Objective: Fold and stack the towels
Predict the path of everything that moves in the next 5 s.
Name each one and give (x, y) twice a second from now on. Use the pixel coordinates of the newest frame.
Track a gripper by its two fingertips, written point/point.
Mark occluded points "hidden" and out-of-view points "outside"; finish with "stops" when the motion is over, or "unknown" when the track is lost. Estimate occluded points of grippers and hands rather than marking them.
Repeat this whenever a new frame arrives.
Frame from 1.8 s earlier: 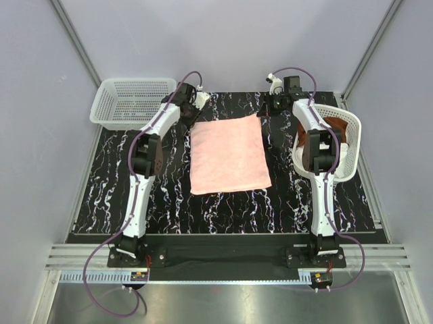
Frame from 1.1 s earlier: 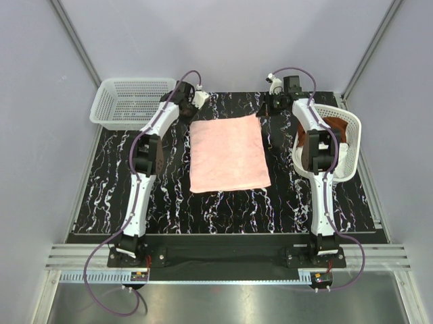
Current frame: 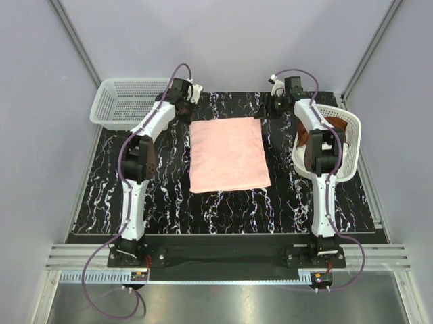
pink towel: (228, 155) (228, 155) (228, 160) (227, 167) (227, 174) (227, 174) (227, 174) (227, 174) (227, 171) stops
robot's left gripper: (187, 121)/(191, 123) (183, 147)/(192, 148) (187, 180)/(193, 180) (185, 192)/(189, 192) (181, 173)/(196, 174) (178, 138)/(190, 140) (181, 136)/(190, 139) (185, 137)/(190, 139) (190, 138)/(190, 138) (188, 130)/(188, 130) (186, 135)/(186, 135)
robot's right gripper: (255, 118)/(261, 118) (263, 137)/(273, 140) (258, 174)/(267, 175) (260, 191)/(270, 192) (255, 176)/(267, 177) (258, 128)/(269, 127) (257, 135)/(263, 134) (256, 136)/(261, 135) (258, 134)/(258, 134) (258, 127)/(258, 127) (262, 131)/(262, 131)

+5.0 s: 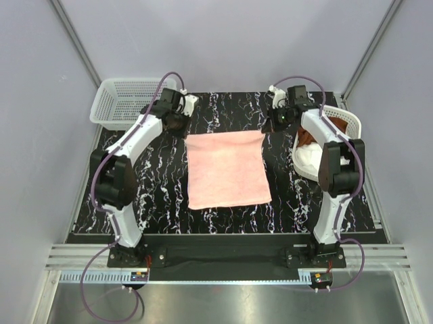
pink towel: (227, 170) (229, 178) (229, 182) (229, 184) stops
robot's left gripper: (186, 137)/(186, 137) (189, 157)/(189, 157) (187, 174)/(187, 174) (189, 187)/(189, 187) (178, 192)/(190, 194) (182, 199)/(193, 198) (186, 197)/(193, 196) (189, 197)/(189, 197) (189, 192)/(189, 192) (187, 195)/(189, 195) (188, 199)/(190, 199)
robot's right gripper: (263, 132)/(263, 132) (268, 149)/(268, 149) (270, 164)/(270, 164) (272, 180)/(272, 180) (272, 182)/(278, 185) (266, 188)/(274, 191) (266, 189)/(273, 193) (270, 190)/(270, 190) stops

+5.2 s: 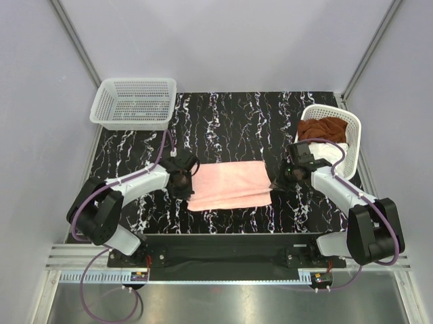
pink towel: (229, 186) (229, 186) (230, 190) (230, 192) (230, 195) (230, 197) (231, 197) (231, 197) (231, 197) (220, 181) (196, 146)
robot's left gripper: (188, 198)/(188, 198) (187, 194)/(187, 194) (187, 211)/(187, 211) (188, 207)/(188, 207) (186, 218)/(186, 218) (186, 194)/(198, 193) (185, 202)/(199, 202) (184, 206)/(198, 203) (201, 199)/(201, 199) (193, 170)/(193, 170) (174, 118)/(174, 118)
robot's right gripper: (271, 187)/(271, 187) (273, 187)/(273, 187) (273, 203)/(273, 203) (273, 198)/(273, 198) (275, 205)/(275, 205) (271, 188)/(274, 190) (267, 199)/(270, 200) (263, 186)/(279, 194) (263, 186)/(280, 194) (262, 173)/(278, 181) (257, 163)/(274, 171)

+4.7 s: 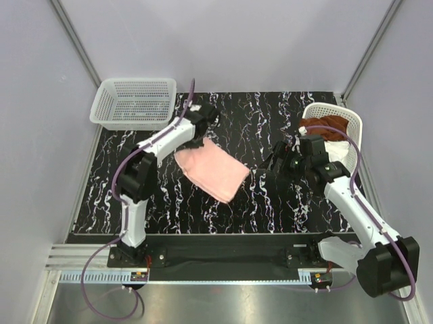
pink towel: (212, 169) (183, 127) (157, 106) (147, 105) (138, 106) (135, 106) stops
brown towel: (323, 130) (323, 130) (323, 130) (323, 130) (323, 130) (323, 130) (323, 130) (323, 127) (323, 123) (286, 131) (264, 146)
robot's left gripper: (187, 147)/(187, 147) (158, 108)/(158, 108) (124, 98)/(124, 98) (112, 100)/(112, 100) (105, 103)/(118, 98) (145, 65)/(170, 62) (180, 155)/(202, 161) (181, 158)/(203, 163) (177, 154)/(200, 159) (158, 146)/(183, 147) (150, 151)/(175, 150)
robot's right gripper: (260, 168)/(277, 176) (256, 161)/(273, 168) (255, 158)/(272, 165) (253, 152)/(271, 159) (252, 153)/(269, 160) (264, 114)/(284, 122) (312, 131)/(326, 140) (307, 132)/(315, 138) (320, 110)/(320, 110) (261, 92)/(261, 92) (226, 112)/(226, 112)

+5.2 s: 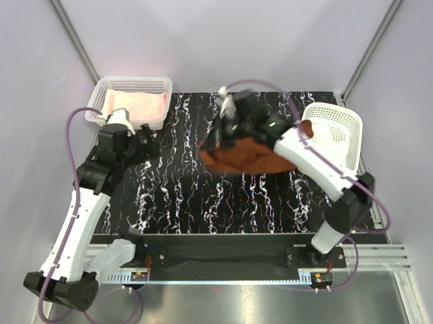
brown towel: (256, 152) (234, 191) stops
robot's left gripper: (134, 152)/(158, 146) (145, 162)/(164, 157) (174, 198)/(190, 197) (187, 210)/(199, 210) (190, 215)/(201, 215) (193, 221)/(206, 222) (198, 223)/(204, 223) (200, 222)/(200, 222) (194, 217)/(194, 217) (193, 218)/(204, 218) (194, 222)/(199, 222)
robot's right gripper: (201, 149)/(201, 149) (199, 191)/(207, 189) (230, 191)/(235, 192) (219, 206)/(224, 208) (217, 209)/(223, 211) (219, 209)/(225, 211) (221, 210)/(225, 211) (219, 209)/(225, 211) (222, 210)/(223, 210) (221, 207)/(221, 207) (220, 205)/(220, 205)

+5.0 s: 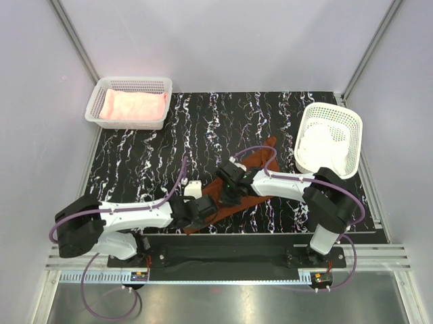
brown towel: (233, 189) (236, 187) (230, 155) (231, 149) (226, 152) (227, 129) (229, 117) (231, 131) (231, 135) stops
robot's left gripper: (194, 222)/(200, 222) (194, 214)/(194, 214) (183, 154)/(183, 154) (169, 126)/(169, 126) (172, 102)/(172, 102) (185, 75)/(185, 75) (196, 82)/(196, 82) (200, 131)/(200, 131) (206, 147)/(207, 148) (198, 155)/(210, 156) (202, 170)/(214, 168)
robot's right gripper: (221, 206)/(221, 206) (222, 201)/(222, 201) (237, 119)/(237, 119) (292, 101)/(292, 101) (266, 86)/(266, 86) (257, 61)/(257, 61) (263, 76)/(263, 76) (260, 122)/(260, 122) (264, 136)/(264, 136) (266, 140)/(273, 142) (265, 139)/(272, 141)

